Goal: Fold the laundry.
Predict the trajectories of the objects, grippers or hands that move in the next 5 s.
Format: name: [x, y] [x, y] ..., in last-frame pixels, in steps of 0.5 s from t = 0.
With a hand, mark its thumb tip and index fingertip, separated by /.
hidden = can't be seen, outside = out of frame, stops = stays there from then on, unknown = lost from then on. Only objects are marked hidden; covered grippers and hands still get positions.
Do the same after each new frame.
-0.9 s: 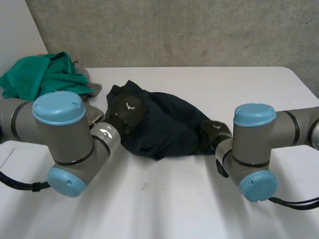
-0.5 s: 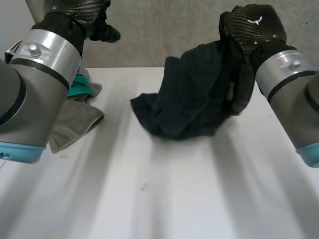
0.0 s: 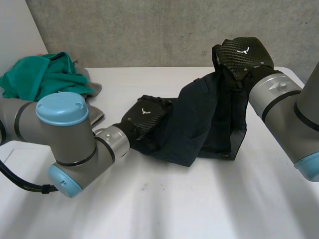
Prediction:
dark navy shorts: [193, 122] [194, 122] [182, 100] [169, 79] [172, 110] [177, 145] [177, 142] [174, 131] [173, 131] [178, 141] [180, 144]
left robot hand: [157, 147]/[172, 110] [116, 155]/[131, 116] outside outside outside [119, 99]/[126, 56] [123, 224]/[137, 186] [119, 176]/[128, 146] [119, 165]/[127, 139] [117, 170]/[126, 146] [116, 172]/[126, 147]
right robot hand: [225, 80]/[216, 59] [226, 81]/[217, 60] outside outside outside [237, 113]/[222, 73] [250, 182]/[227, 155] [236, 162]/[219, 139] [238, 159]/[222, 138] [254, 173]/[236, 149] [256, 173]/[238, 149]

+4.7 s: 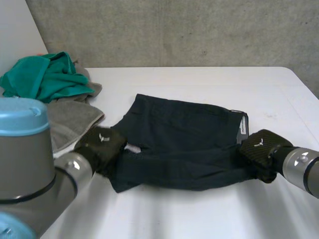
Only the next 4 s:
dark navy shorts: [179, 144] [180, 144] [180, 144] [182, 144] [186, 158] [189, 143] [194, 137] [202, 138] [207, 138]
left robot hand: [116, 172]/[125, 148] [117, 172]/[126, 146] [118, 172]/[128, 144] [111, 179]/[127, 143] [109, 189]/[129, 159] [140, 111]/[152, 87] [145, 92]/[164, 51] [142, 111]/[161, 75] [141, 122]/[159, 90]
right robot hand: [261, 178]/[241, 153] [253, 169]/[236, 146] [244, 159]/[231, 139] [254, 162]/[238, 140] [272, 182]/[250, 157] [249, 132]/[242, 112] [266, 115]/[256, 76] [275, 136]/[266, 106] [280, 148]/[272, 124]

